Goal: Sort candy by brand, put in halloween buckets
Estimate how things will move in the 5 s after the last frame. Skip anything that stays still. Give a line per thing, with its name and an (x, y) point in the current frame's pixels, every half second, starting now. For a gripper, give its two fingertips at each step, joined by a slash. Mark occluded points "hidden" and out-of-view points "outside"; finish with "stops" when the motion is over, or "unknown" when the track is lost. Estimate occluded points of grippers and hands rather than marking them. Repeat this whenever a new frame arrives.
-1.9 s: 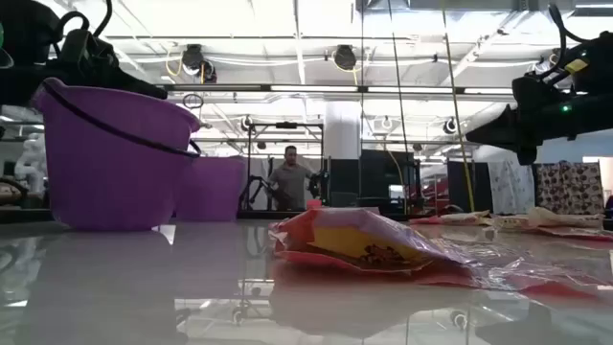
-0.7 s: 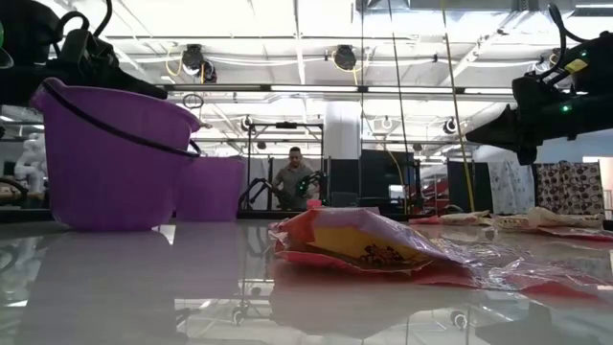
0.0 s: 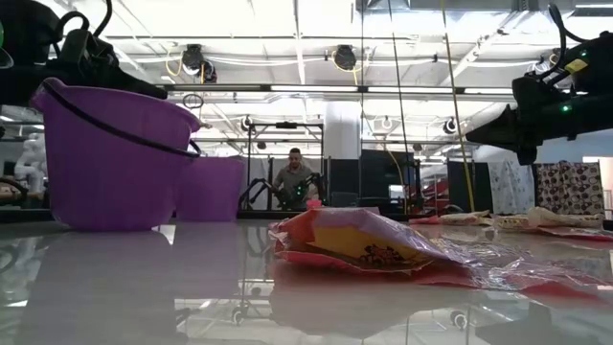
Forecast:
robot's left gripper: (169, 111)/(165, 96) (169, 111)/(165, 96) (169, 111)/(165, 96) (169, 111)/(165, 96) (170, 111)/(167, 99) (171, 110)/(170, 91) (174, 59)/(172, 38) (219, 42)/(220, 26) (224, 72)/(226, 61) (225, 74)/(227, 63) (221, 62)/(221, 50)
robot's right gripper: (465, 139)/(465, 139) (465, 139)/(465, 139) (465, 139)/(465, 139) (465, 139)/(465, 139) (464, 109)/(464, 109) (474, 37)/(474, 37) (417, 28)/(417, 28) (333, 62)/(333, 62) (348, 173)/(349, 177) (353, 226)/(357, 231) (343, 207)/(343, 208)

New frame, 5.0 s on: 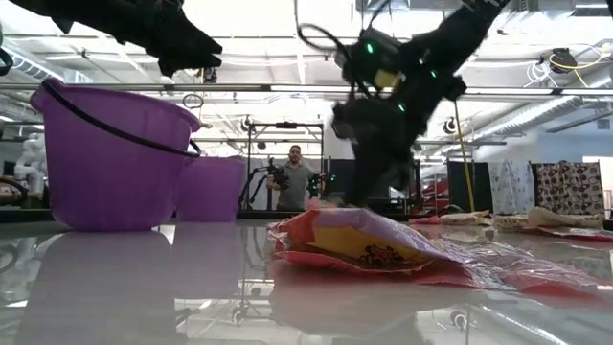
yellow candy packet: (328, 206) (245, 62) (168, 45) (143, 74) hidden hidden hidden hidden hidden hidden hidden
robot's left gripper: (221, 62)/(221, 50) (184, 92)/(188, 92) (173, 104)/(177, 105) (174, 103)/(177, 105) (178, 103)/(179, 103) (181, 102)/(182, 100) (181, 114)/(188, 111) (182, 113)/(194, 104) (186, 111)/(196, 101) (190, 109)/(198, 96) (179, 108)/(184, 97)
robot's right gripper: (343, 207)/(343, 208) (246, 54)/(246, 54) (177, 42)/(177, 42) (151, 59)/(153, 63) (151, 62)/(157, 71) (244, 86)/(249, 90) (312, 163)/(317, 165) (324, 206)/(337, 210) (322, 215)/(334, 218) (325, 218)/(326, 218) (277, 155)/(277, 155)

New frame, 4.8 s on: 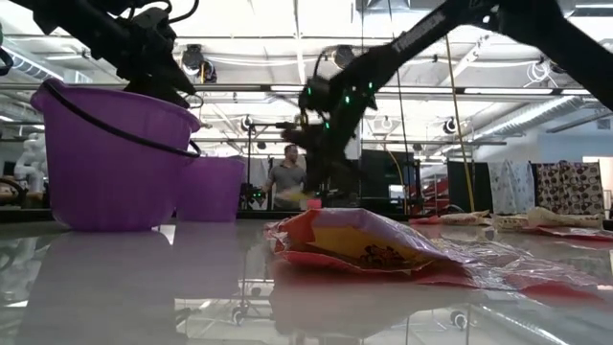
yellow candy packet: (296, 196) (223, 126) (160, 72) (143, 79) hidden hidden hidden hidden hidden hidden hidden
robot's left gripper: (189, 106)/(194, 93) (171, 107)/(177, 99) (173, 105)/(178, 97) (173, 105)/(177, 97) (175, 103)/(178, 95) (178, 100)/(181, 92) (179, 99)/(186, 86) (179, 98)/(189, 82) (180, 100)/(190, 84) (182, 106)/(191, 91) (182, 106)/(191, 90)
robot's right gripper: (303, 191)/(304, 192) (207, 92)/(207, 92) (177, 74)/(177, 74) (163, 68)/(167, 72) (202, 37)/(210, 48) (371, 34)/(376, 43) (451, 56)/(452, 62) (561, 106)/(554, 116) outside outside outside

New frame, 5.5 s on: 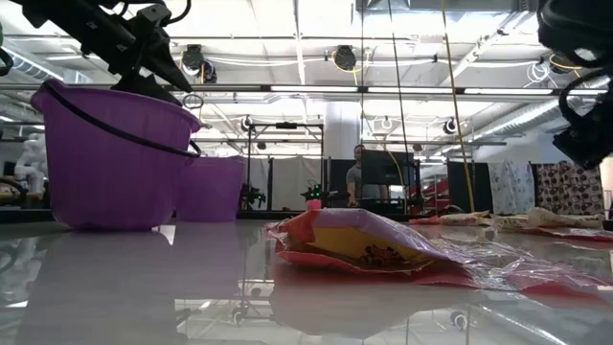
yellow candy packet: hidden hidden hidden hidden hidden hidden (152, 35) (127, 52) hidden hidden hidden
robot's left gripper: (182, 106)/(191, 90) (183, 105)/(191, 90) (183, 105)/(190, 90) (183, 105)/(190, 91) (183, 105)/(190, 90) (183, 105)/(190, 91) (168, 120)/(176, 109) (158, 124)/(166, 115) (154, 82)/(151, 59) (158, 88)/(157, 67) (158, 88)/(156, 68)
robot's right gripper: outside outside outside outside outside outside outside (132, 58)/(132, 58) (136, 57)/(147, 72) (247, 48)/(251, 77) (347, 171)/(349, 188)

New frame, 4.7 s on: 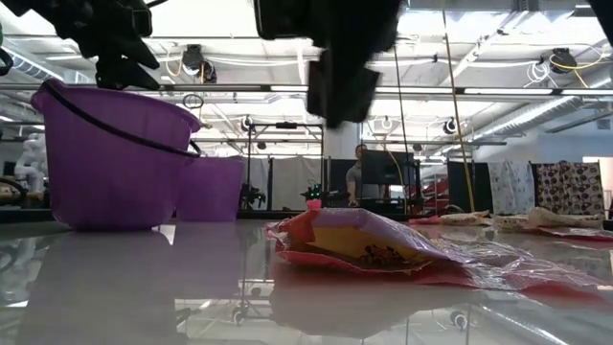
yellow and red candy packet: (362, 238) (362, 238) (367, 235) (338, 186) (220, 80) (140, 53) (135, 69) hidden hidden hidden hidden
robot's left gripper: (158, 88)/(157, 68) (159, 88)/(156, 69) (159, 90)/(157, 71) (160, 91)/(159, 72) (162, 93)/(161, 77) (162, 94)/(161, 78) (162, 96)/(162, 80) (162, 102)/(169, 89) (162, 104)/(171, 91) (170, 104)/(176, 93) (172, 112)/(183, 101)
robot's right gripper: (336, 102)/(332, 130) (362, 185)/(365, 200) (394, 276)/(394, 272) (360, 202)/(360, 202) (210, 68)/(210, 68) (163, 69)/(163, 69) (157, 83)/(157, 83) (158, 102)/(163, 106) (241, 68)/(246, 74) (378, 133)/(384, 134) (432, 169)/(437, 168)

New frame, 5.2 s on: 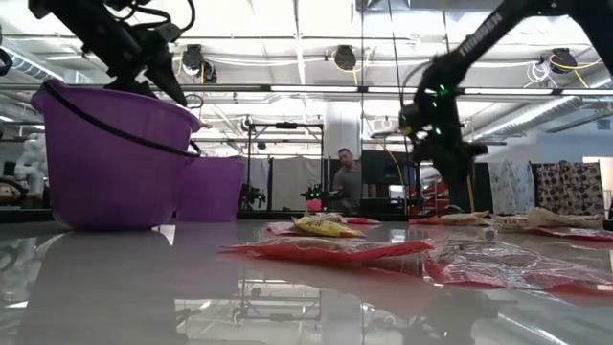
yellow candy packet: (467, 217) (471, 215) (459, 204) (383, 149) (277, 78) (174, 39) (124, 49) (123, 67) hidden hidden hidden
robot's left gripper: (174, 116)/(187, 104) (176, 128)/(189, 118) (177, 129)/(188, 119) (178, 129)/(187, 119) (163, 135)/(168, 128) (147, 123)/(153, 117) (140, 113)/(145, 105) (160, 69)/(164, 55) (163, 68)/(167, 53) (178, 77)/(183, 63) (182, 87)/(187, 73)
robot's right gripper: (455, 193)/(461, 192) (473, 221)/(480, 220) (466, 212)/(466, 212) (395, 142)/(395, 142) (281, 76)/(281, 76) (191, 50)/(191, 50) (139, 71)/(139, 71) (148, 83)/(152, 96) (222, 73)/(224, 88) (400, 157)/(408, 157) (449, 204)/(459, 203)

